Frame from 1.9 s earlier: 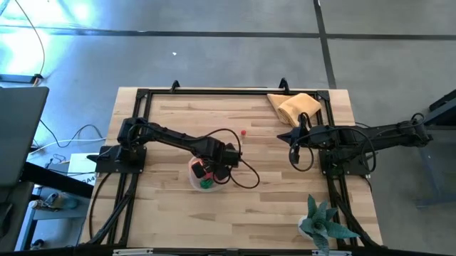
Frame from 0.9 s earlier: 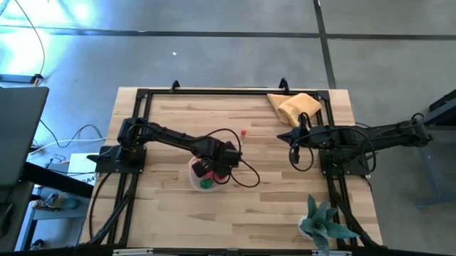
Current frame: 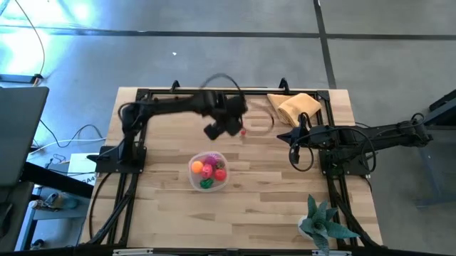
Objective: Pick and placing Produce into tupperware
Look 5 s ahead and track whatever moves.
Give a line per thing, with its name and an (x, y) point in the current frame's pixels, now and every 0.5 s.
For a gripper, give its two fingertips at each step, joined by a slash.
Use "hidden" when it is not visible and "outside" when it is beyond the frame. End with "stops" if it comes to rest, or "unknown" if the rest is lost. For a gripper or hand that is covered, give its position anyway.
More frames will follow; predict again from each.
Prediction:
robot's left gripper: (235, 123)/(228, 129) (243, 115)/(236, 121) (243, 128)/(235, 130) (246, 130)/(239, 132) (250, 129)/(246, 132) (240, 112)/(237, 115) (227, 90)/(226, 93) (205, 88)/(204, 92) (190, 109)/(190, 113) (192, 127)/(191, 131) (191, 128)/(190, 132)

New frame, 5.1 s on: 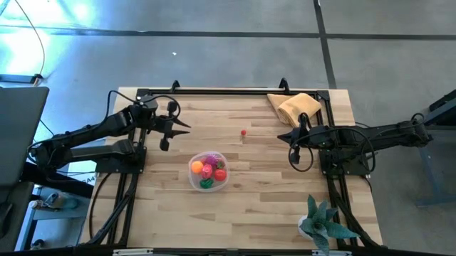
robot's right gripper: (277, 137)/(277, 137) (277, 137)/(277, 137) (277, 137)/(277, 137) (273, 128)/(273, 128) (270, 118)/(271, 116) (251, 105)/(256, 103) (246, 125)/(250, 121) (243, 130)/(248, 125) (240, 131)/(246, 126) (241, 136)/(246, 131) (240, 136)/(246, 131)

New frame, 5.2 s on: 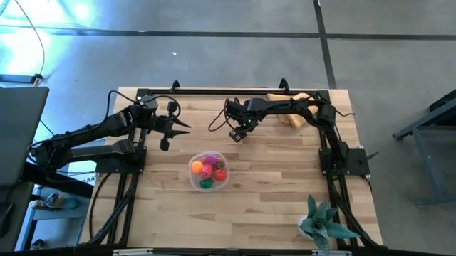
robot's right gripper: (241, 135)/(246, 131) (241, 136)/(246, 132) (241, 135)/(246, 131) (242, 134)/(245, 131) (242, 133)/(245, 131) (239, 134)/(241, 131) (224, 161)/(225, 157) (216, 167)/(216, 163) (216, 166)/(217, 162) (216, 166)/(216, 160) (217, 164)/(217, 159)

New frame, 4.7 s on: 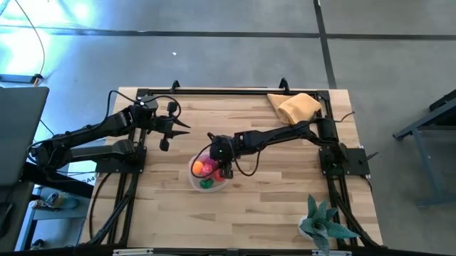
robot's left gripper: (190, 129)/(190, 132) (190, 128)/(190, 132) (190, 128)/(190, 132) (191, 126)/(190, 129) (187, 123)/(187, 128) (151, 112)/(152, 117) (141, 113)/(142, 118) (166, 119)/(167, 123) (176, 124)/(177, 128) (177, 128)/(178, 131) (177, 128)/(178, 131)
robot's right gripper: (216, 166)/(216, 160) (220, 161)/(220, 156) (245, 157)/(245, 154) (264, 156)/(264, 155) (302, 119)/(302, 119) (315, 125)/(315, 124) (308, 130)/(308, 130) (299, 136)/(299, 136) (290, 142)/(290, 142) (286, 147)/(286, 147) (286, 147)/(286, 147)

